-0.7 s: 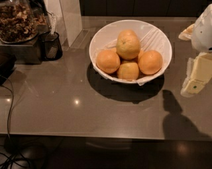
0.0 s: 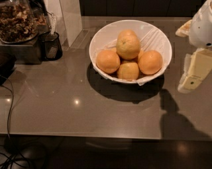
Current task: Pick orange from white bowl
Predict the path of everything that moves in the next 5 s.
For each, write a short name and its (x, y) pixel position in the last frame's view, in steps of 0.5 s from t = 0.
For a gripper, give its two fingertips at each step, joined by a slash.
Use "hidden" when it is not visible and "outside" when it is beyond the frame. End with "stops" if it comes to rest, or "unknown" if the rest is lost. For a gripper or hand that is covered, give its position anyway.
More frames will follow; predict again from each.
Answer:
robot gripper: (183, 91)/(177, 33) (170, 81)/(164, 27) (157, 71)/(151, 20) (148, 66)/(143, 22) (138, 62)/(135, 24) (132, 60)/(129, 26) (128, 60)/(125, 29) (125, 59)/(122, 34) (125, 62)/(122, 34) (125, 63)/(123, 35) (124, 59)/(123, 37)

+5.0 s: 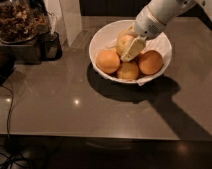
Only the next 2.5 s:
yellowish orange: (128, 47) (128, 47) (131, 47) (137, 45) (143, 44) (145, 45)
robot gripper: (124, 59)/(123, 37) (123, 59)/(122, 37) (126, 57)/(126, 35) (132, 56)/(132, 32) (138, 55)/(138, 30) (140, 56)/(140, 29)

